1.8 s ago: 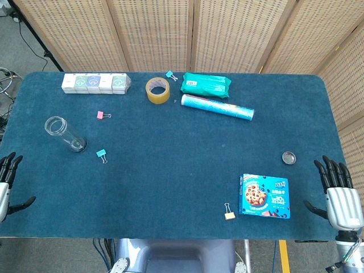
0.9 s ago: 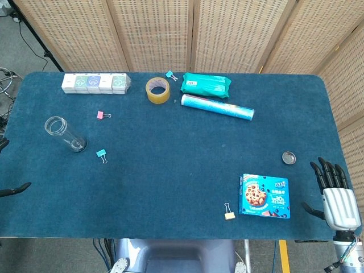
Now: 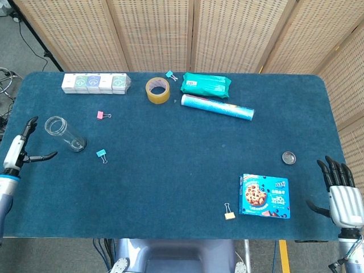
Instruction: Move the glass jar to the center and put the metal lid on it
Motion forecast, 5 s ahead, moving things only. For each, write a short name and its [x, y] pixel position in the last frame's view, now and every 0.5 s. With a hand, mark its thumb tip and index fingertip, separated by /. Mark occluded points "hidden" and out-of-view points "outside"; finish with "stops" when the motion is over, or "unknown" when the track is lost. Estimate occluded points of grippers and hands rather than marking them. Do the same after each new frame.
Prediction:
clear glass jar: [66, 134] [66, 134] [67, 134] [66, 134] [69, 132] [92, 131] [133, 140] [156, 158] [161, 164] [164, 165] [166, 166]
left robot hand: [57, 152]/[38, 119] [70, 147]/[52, 114] [72, 143]/[58, 118] [72, 141]/[61, 121] [75, 139]/[64, 120] [97, 140]/[88, 119] [135, 150]/[133, 128] [157, 168]/[164, 146] [161, 175]/[170, 152] [161, 176]/[168, 146] [151, 172]/[154, 136]

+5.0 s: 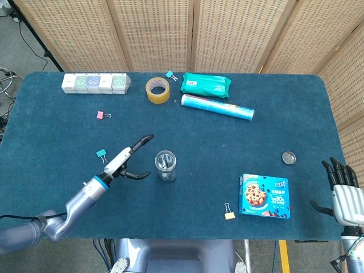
left robot hand: [151, 172]/[154, 136] [95, 159]/[90, 122] [54, 173]/[44, 135] [39, 174]/[24, 136] [35, 172]/[18, 135] [37, 170]/[22, 134] [40, 169]/[26, 133] [41, 170]/[28, 133] [42, 170]/[30, 134] [44, 171]/[32, 134] [45, 171]/[33, 134]
right robot hand: [310, 201]/[322, 161] [308, 201]/[319, 160] [304, 190]/[302, 148] [286, 171]/[283, 139] [282, 163]/[278, 141] [282, 161]/[278, 143] [283, 159]/[279, 145] [284, 159]/[282, 147] [286, 158]/[285, 151] [289, 158]/[288, 152] [290, 159]/[290, 154]

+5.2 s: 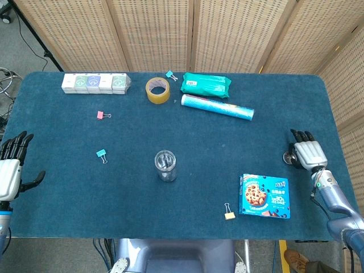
round metal lid: [289, 158] [290, 158] [291, 154] [287, 149] [271, 145] [241, 143] [207, 148] [177, 154] [155, 159] [160, 158] [163, 159]
left robot hand: [45, 171]/[33, 134] [45, 171]/[34, 135] [46, 171]/[35, 135] [43, 173]/[31, 136] [38, 175]/[24, 137] [33, 178]/[20, 140] [31, 180]/[17, 141] stops
right robot hand: [291, 159]/[290, 154] [292, 159]/[291, 154] [294, 155]/[293, 150] [290, 149]/[290, 145] [274, 145]/[274, 141] [244, 143]/[243, 139] [209, 147]/[207, 142] [178, 152]/[177, 148] [156, 157]/[154, 153] [160, 156]/[159, 152] [163, 157]/[161, 153]

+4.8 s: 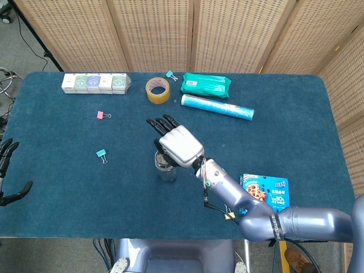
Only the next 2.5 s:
right robot hand: [163, 156]/[162, 152] [163, 157]/[161, 154] [162, 159]/[160, 155] [162, 160]/[159, 156] [162, 158]/[159, 154] [189, 157]/[171, 126]

